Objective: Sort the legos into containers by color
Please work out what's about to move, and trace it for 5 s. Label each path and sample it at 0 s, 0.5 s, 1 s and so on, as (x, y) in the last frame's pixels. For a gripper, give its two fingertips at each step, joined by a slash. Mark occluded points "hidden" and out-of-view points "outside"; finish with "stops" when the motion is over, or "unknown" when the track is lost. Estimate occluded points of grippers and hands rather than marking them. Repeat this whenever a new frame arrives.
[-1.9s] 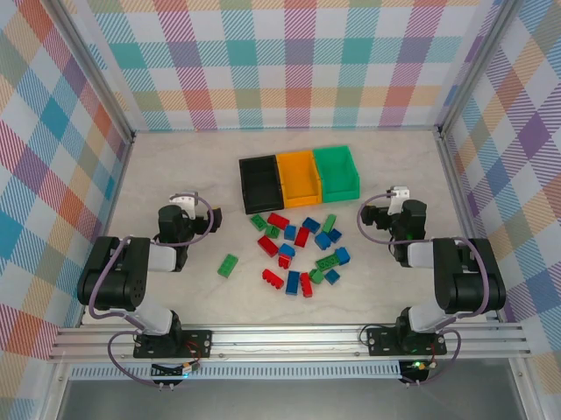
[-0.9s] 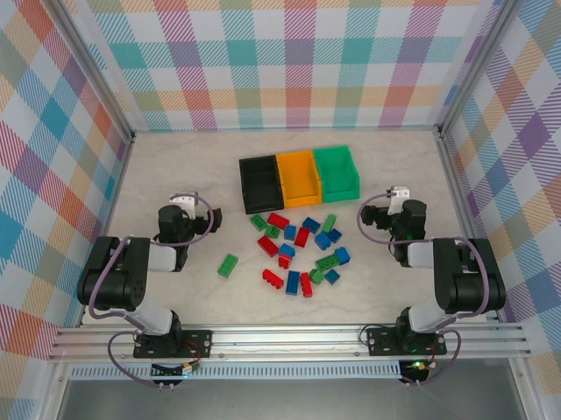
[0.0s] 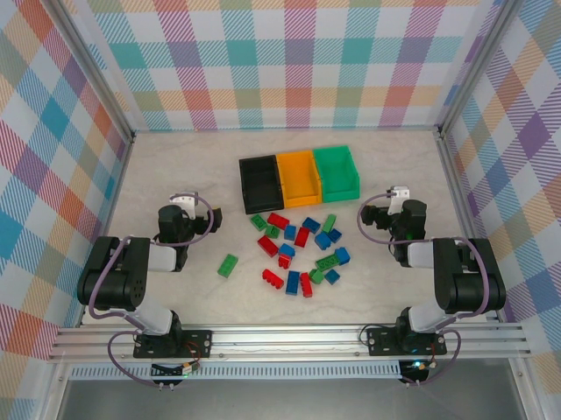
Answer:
black bin: (261, 184) (261, 184) (261, 184) (261, 184) (246, 183) (233, 182) stops
yellow bin: (299, 178) (299, 178) (299, 178) (299, 178) (284, 180) (272, 182) stops
green bin: (337, 173) (337, 173) (337, 173) (337, 173) (322, 178) (311, 181) stops
long green brick: (329, 223) (329, 223) (329, 223) (329, 223) (329, 223) (329, 223) (329, 223) (329, 224) (325, 223) (298, 194) (273, 182)
robot's left gripper: (188, 207)/(216, 208) (189, 207)/(216, 209) (178, 183)/(206, 175) (191, 190)/(215, 177) (194, 201)/(218, 189) (194, 209)/(219, 198) (195, 211)/(219, 199) (191, 223)/(216, 211) (191, 227)/(217, 216) (197, 239)/(220, 225) (198, 241)/(220, 226)
robot's right gripper: (367, 204)/(395, 203) (369, 198)/(397, 197) (368, 184)/(393, 189) (351, 165)/(370, 178) (316, 180)/(337, 190) (328, 205)/(352, 210) (326, 220)/(341, 223) (322, 220)/(336, 221) (328, 224)/(333, 224) (302, 193)/(307, 193) (268, 175)/(280, 175)

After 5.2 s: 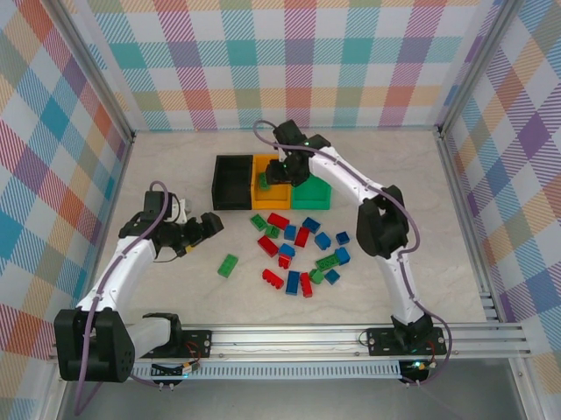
blue brick: (323, 241) (323, 241) (323, 241) (323, 241) (323, 241) (323, 241) hidden hidden (312, 183) stops
robot's left gripper: (199, 243)/(221, 228) (230, 242)/(251, 233) (259, 238)/(280, 234) (253, 236)/(275, 233) (244, 243)/(267, 240) (242, 243)/(264, 240) (247, 253)/(269, 251) (256, 264)/(278, 268) (259, 273)/(280, 279) (264, 272)/(285, 280) (259, 275)/(281, 283)
robot's right gripper: (270, 181)/(283, 181) (299, 215)/(312, 214) (314, 240)/(328, 238) (314, 240)/(328, 237) (314, 235)/(330, 232) (317, 241)/(326, 239) (312, 189)/(322, 188) (309, 196)/(324, 195) (323, 213)/(339, 213) stops

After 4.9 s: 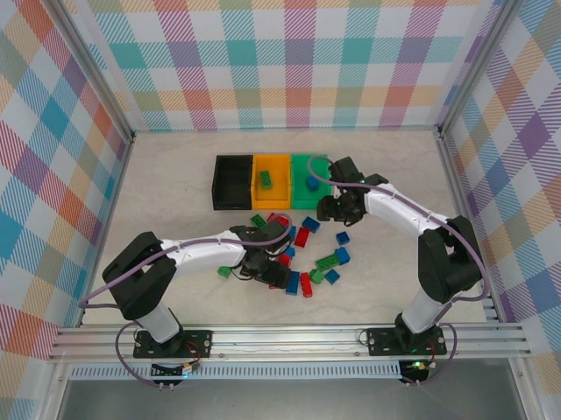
small blue brick: (343, 238) (343, 238) (343, 238) (343, 238) hidden hidden hidden hidden hidden (302, 187) (302, 187)
long red brick: (273, 278) (269, 277) (264, 243) (242, 195) (238, 192) (239, 191) (239, 191) (239, 191) (239, 191) (239, 191) hidden
long green brick: (228, 265) (228, 265) (228, 265) (228, 265) (228, 265) (228, 265) (228, 265) (228, 265) (228, 265) (230, 261) (238, 243)
robot's left gripper: (258, 275)/(281, 283) (265, 276)/(276, 280) (260, 239)/(268, 240) (236, 192)/(244, 192) (226, 195)/(244, 194) (220, 226)/(238, 223) (215, 238)/(233, 235) (215, 244)/(233, 241) (217, 256)/(235, 252) (220, 268)/(238, 265) (231, 260)/(239, 259)
robot's right gripper: (323, 216)/(340, 216) (323, 216)/(341, 217) (325, 220)/(343, 221) (331, 231)/(349, 231) (337, 244)/(356, 246) (335, 245)/(353, 246) (334, 238)/(342, 238) (324, 213)/(332, 214) (301, 182)/(315, 181) (312, 205)/(326, 205) (324, 218)/(339, 218)

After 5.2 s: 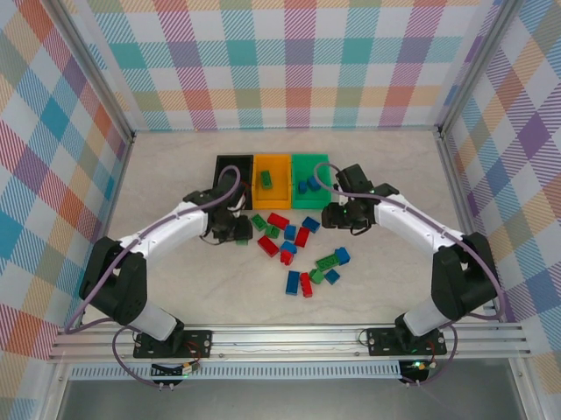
long green brick: (242, 235) (268, 191) (278, 188) (277, 189) (277, 189) (277, 189) hidden (277, 189) hidden (277, 189) (277, 189)
long red brick: (306, 284) (306, 284) (306, 284) (307, 284) (309, 283) hidden hidden (232, 190) stops
robot's left gripper: (239, 237)/(247, 237) (266, 184)/(274, 184) (258, 189)/(276, 189) (241, 214)/(259, 213) (224, 229)/(243, 227) (209, 239)/(226, 233) (208, 242)/(224, 234) (210, 253)/(229, 244) (228, 255)/(247, 249) (250, 252)/(271, 249) (255, 249)/(277, 247)
robot's right gripper: (326, 222)/(342, 222) (330, 236)/(346, 237) (307, 267)/(322, 265) (302, 290)/(316, 286) (304, 287)/(311, 286) (275, 252)/(282, 250) (239, 202)/(245, 200) (227, 185)/(242, 184) (254, 214)/(270, 210) (290, 238)/(307, 235) (297, 239)/(315, 236)

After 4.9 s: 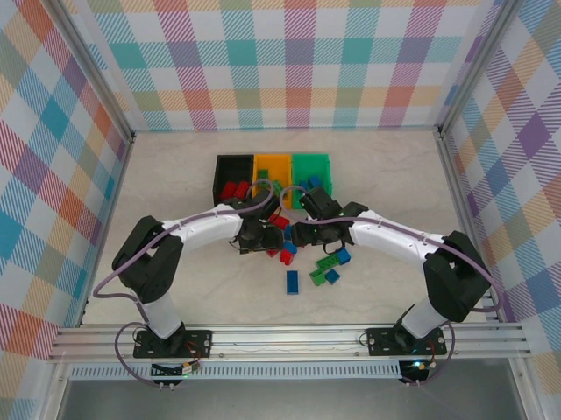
long red brick: (267, 246) (267, 245) (258, 246) hidden (233, 181) (234, 179) (234, 177) hidden hidden (233, 176) (231, 175)
small red brick: (287, 257) (287, 257) (285, 257) (285, 257) (285, 257) (283, 258) (282, 259) hidden hidden (235, 188) (234, 190)
robot's left gripper: (255, 250)/(276, 248) (257, 249)/(275, 248) (254, 247)/(259, 247) (234, 205)/(239, 204) (227, 180)/(240, 179) (221, 190)/(240, 186) (211, 215)/(229, 210) (207, 228)/(226, 224) (203, 248)/(220, 241) (207, 248)/(224, 241) (232, 244)/(249, 239)
robot's right gripper: (297, 237)/(314, 234) (299, 241)/(316, 238) (298, 241)/(316, 238) (299, 241)/(317, 238) (300, 249)/(318, 247) (276, 260)/(294, 255) (272, 254)/(286, 251) (273, 255)/(282, 252) (238, 197)/(248, 195) (231, 184)/(247, 181) (273, 219)/(290, 216)

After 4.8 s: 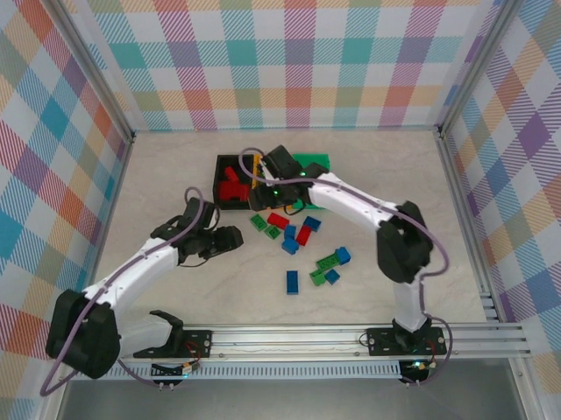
blue brick: (342, 255) (342, 255) hidden hidden hidden (314, 192) stops
long blue brick: (293, 283) (293, 283) (293, 283) (293, 283) (293, 283) (293, 283) (293, 283) (294, 283) (300, 268) hidden (316, 171)
robot's left gripper: (223, 247)/(239, 241) (247, 240)/(264, 236) (262, 247)/(279, 245) (260, 245)/(277, 243) (260, 245)/(277, 243) (266, 251)/(284, 250) (277, 272)/(295, 276) (285, 280)/(301, 286) (288, 278)/(296, 281) (301, 205)/(309, 206) (302, 170)/(319, 171)
robot's right gripper: (255, 203)/(271, 200) (304, 246)/(322, 243) (335, 254)/(354, 255) (335, 253)/(343, 254) (333, 247)/(342, 247) (314, 194)/(325, 195) (313, 195)/(328, 196) (327, 211)/(343, 212) (333, 218)/(349, 219) (339, 240)/(355, 241) (343, 260)/(358, 263)

